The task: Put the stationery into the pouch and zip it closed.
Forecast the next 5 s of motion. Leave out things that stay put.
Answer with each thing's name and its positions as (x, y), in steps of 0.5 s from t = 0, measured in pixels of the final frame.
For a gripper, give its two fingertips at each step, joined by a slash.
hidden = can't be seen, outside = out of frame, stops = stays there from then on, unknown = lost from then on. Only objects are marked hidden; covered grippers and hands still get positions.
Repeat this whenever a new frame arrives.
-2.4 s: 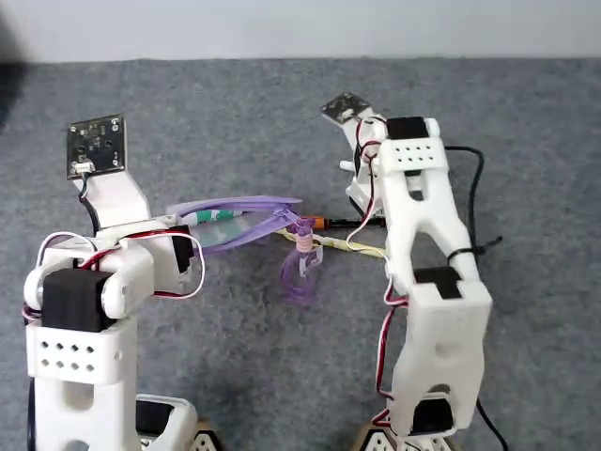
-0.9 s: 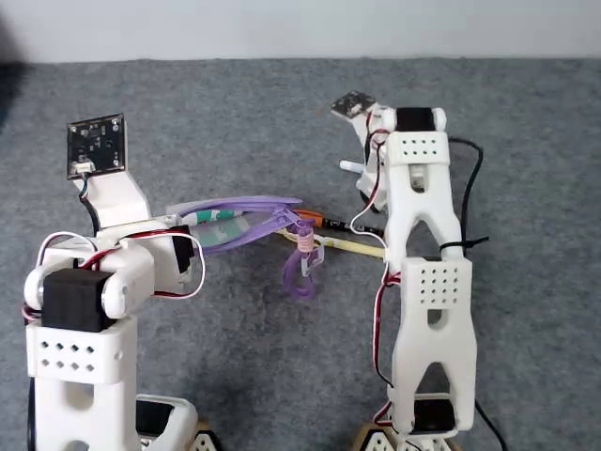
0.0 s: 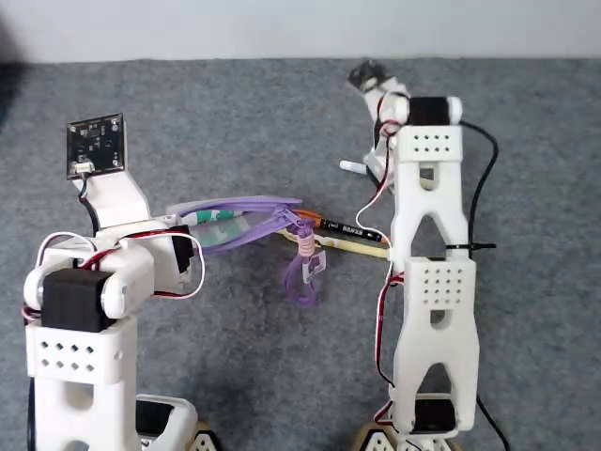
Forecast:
white eraser with sleeve: hidden hidden (305, 209) (245, 186) (232, 185) (235, 194) (256, 208) (248, 218) (218, 226) stops
right gripper: (387, 192)/(403, 181) (378, 195)/(396, 185) (299, 224)/(318, 211) (229, 190)/(256, 180) (216, 187)/(243, 176) (214, 191)/(244, 177) (229, 201)/(264, 181) (237, 208)/(269, 191) (270, 211)/(293, 200) (362, 221)/(381, 210) (322, 219)/(346, 205)

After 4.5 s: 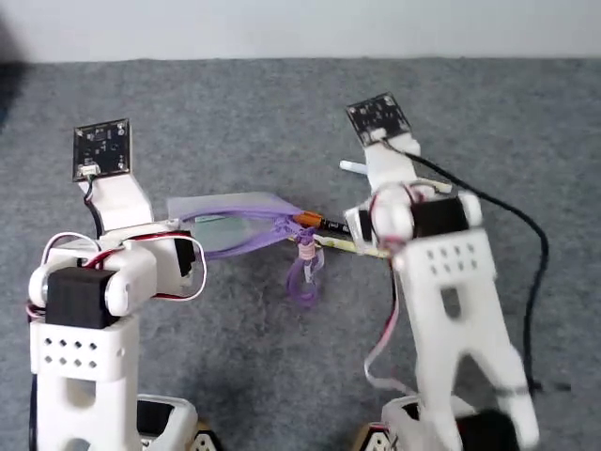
purple mesh zipper pouch: (234, 225) (234, 225) (234, 225) (234, 225) (233, 226) (233, 226) (232, 226) (211, 227) (190, 227) (171, 227) (159, 228)
white eraser with sleeve: (220, 228) (220, 228) (220, 228) (220, 228) (219, 229) (219, 229) (219, 229) (206, 228) (193, 227) hidden hidden
orange and black marker: (347, 228) (347, 228) (342, 235) (337, 242) (317, 258) (293, 275) (269, 293) (290, 330) (311, 367) (316, 374) (314, 376)
yellow pen: (336, 243) (336, 243) (331, 251) (325, 260) hidden hidden hidden hidden hidden (324, 261) (324, 261)
green and white glue stick: (208, 221) (208, 221) (208, 221) (208, 221) (208, 221) (208, 221) (208, 221) (197, 222) (185, 223) hidden hidden
left gripper: (173, 241)/(177, 238) (173, 241)/(177, 238) (173, 241)/(177, 238) (173, 241)/(177, 238) (172, 241)/(176, 238) (172, 241)/(175, 238) (171, 241)/(175, 238) (150, 242)/(154, 238) (129, 242)/(133, 238) stops
right gripper: (362, 221)/(381, 210) (322, 219)/(346, 205) (319, 224)/(337, 213) (315, 229)/(328, 221) (294, 221)/(305, 214) (269, 208)/(279, 202) (244, 196)/(253, 191) (259, 245)/(274, 233) (273, 293)/(295, 275) (278, 319)/(301, 300) (285, 334)/(301, 321)

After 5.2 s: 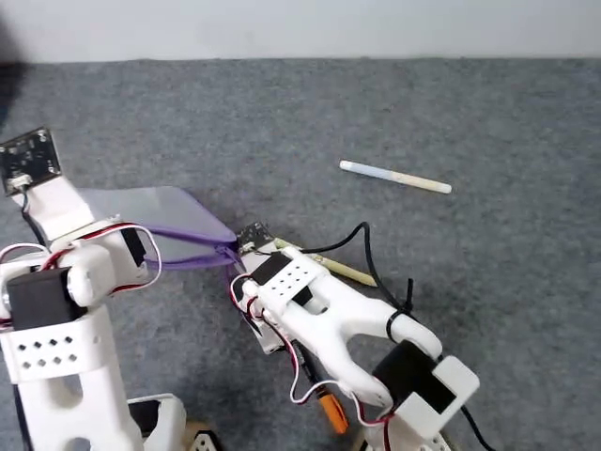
purple mesh zipper pouch: (157, 229) (174, 226) (191, 222) (205, 219) (205, 219) (205, 219) (205, 219) (205, 219) (198, 220) (192, 222) (186, 224)
orange and black marker: (313, 377) (307, 334) (301, 292) (290, 250) (256, 210) (222, 170) (208, 189) (199, 224) (195, 225) (191, 226) (187, 227)
left gripper: (124, 243)/(128, 239) (132, 240)/(136, 235) (141, 237)/(144, 232) (147, 234)/(151, 229) (147, 234)/(151, 229) (147, 234)/(151, 229) (147, 234)/(151, 229) (147, 234)/(151, 229) (141, 235)/(145, 230) (134, 235)/(138, 231) (128, 236)/(131, 231)
right gripper: (288, 338)/(300, 329) (284, 300)/(297, 292) (280, 262)/(294, 254) (270, 224)/(286, 216) (239, 184)/(257, 175) (209, 143)/(228, 134) (214, 149)/(230, 139) (227, 166)/(241, 155) (249, 195)/(265, 183) (270, 224)/(289, 210) (292, 253)/(313, 238)

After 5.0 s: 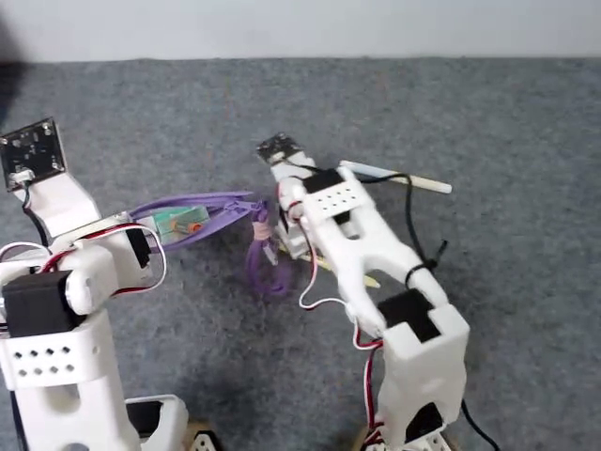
yellow pen: (324, 261) (327, 266) (325, 275) (339, 269) (324, 257) (228, 186) (172, 168) (180, 204) hidden (197, 227) (197, 227)
right gripper: (292, 253)/(313, 238) (285, 256)/(308, 238) (298, 254)/(310, 245) (309, 235)/(319, 229) (294, 217)/(307, 209) (208, 172)/(227, 161) (139, 151)/(159, 134) (145, 197)/(161, 179) (159, 203)/(181, 174) (219, 192)/(227, 182) (346, 203)/(367, 190)

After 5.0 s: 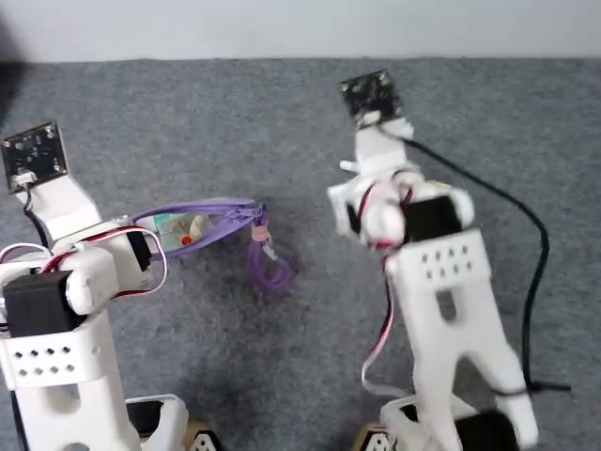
purple mesh zipper pouch: (188, 229) (188, 229) (188, 229) (188, 229) (188, 229) (188, 230) (188, 230) (188, 230) (187, 226) (185, 218) (183, 210)
white eraser with sleeve: (181, 229) (181, 229) (181, 229) (181, 229) (181, 229) (181, 231) (181, 231) (181, 231) (180, 226) (178, 217) (176, 208)
orange and black marker: (184, 233) (184, 233) (184, 233) (184, 233) (184, 233) (184, 234) (184, 235) (184, 235) (184, 231) (185, 224) (186, 217)
yellow pen: (197, 227) (197, 227) (197, 227) (197, 227) (197, 227) (197, 229) (197, 229) (197, 229) (197, 223) (197, 214) (196, 204)
pastel blue and cream pen: (395, 177) (395, 177) (394, 178) (392, 179) (391, 180) (386, 186) (381, 193) (377, 202) (337, 190) (274, 164) (211, 139)
green and white glue stick: (165, 222) (165, 222) (165, 222) (165, 222) (165, 222) (165, 223) (165, 224) (165, 224) (164, 219) (163, 211) (162, 204)
left gripper: (130, 240)/(133, 235) (130, 240)/(133, 235) (130, 240)/(133, 235) (130, 240)/(133, 235) (130, 240)/(133, 235) (130, 240)/(133, 236) (130, 241)/(133, 236) (130, 241)/(133, 236) (129, 234)/(133, 229) (127, 223)/(131, 219) (126, 213)/(130, 208)
right gripper: (346, 203)/(367, 190) (359, 186)/(385, 167) (361, 185)/(384, 168) (363, 184)/(384, 168) (365, 183)/(383, 168) (357, 185)/(368, 174) (352, 184)/(361, 174) (347, 180)/(358, 170) (309, 162)/(323, 153) (248, 134)/(267, 125) (187, 106)/(210, 98)

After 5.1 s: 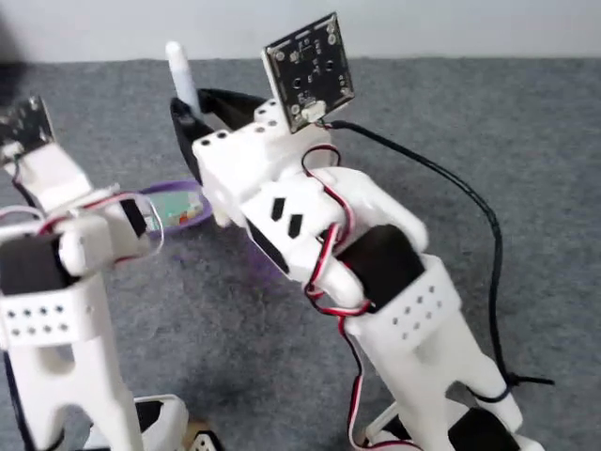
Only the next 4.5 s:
purple mesh zipper pouch: (183, 209) (185, 198) (187, 194) (187, 193) (186, 193) (185, 193) (189, 191) (201, 194) (212, 204) (222, 215)
white eraser with sleeve: (176, 207) (172, 200) hidden (175, 195) (175, 195) (175, 195) (178, 194) (184, 193) hidden (202, 221)
orange and black marker: (186, 215) (180, 203) hidden hidden hidden hidden hidden hidden hidden (205, 232)
pastel blue and cream pen: (198, 133) (172, 122) hidden hidden hidden hidden hidden hidden hidden hidden
left gripper: (126, 210)/(130, 206) (125, 196)/(129, 191) (126, 193)/(130, 188) (126, 193)/(129, 188) (125, 193)/(129, 188) (125, 193)/(129, 188) (131, 192)/(137, 188) (146, 193)/(171, 186) (158, 211)/(205, 201) (166, 250)/(203, 247)
right gripper: (175, 101)/(199, 92) (150, 94)/(172, 83) (155, 151)/(182, 126) (193, 170)/(224, 150) (221, 170)/(249, 154) (230, 178)/(252, 161) (245, 179)/(261, 166) (258, 177)/(270, 169) (266, 183)/(277, 176) (275, 203)/(285, 194)

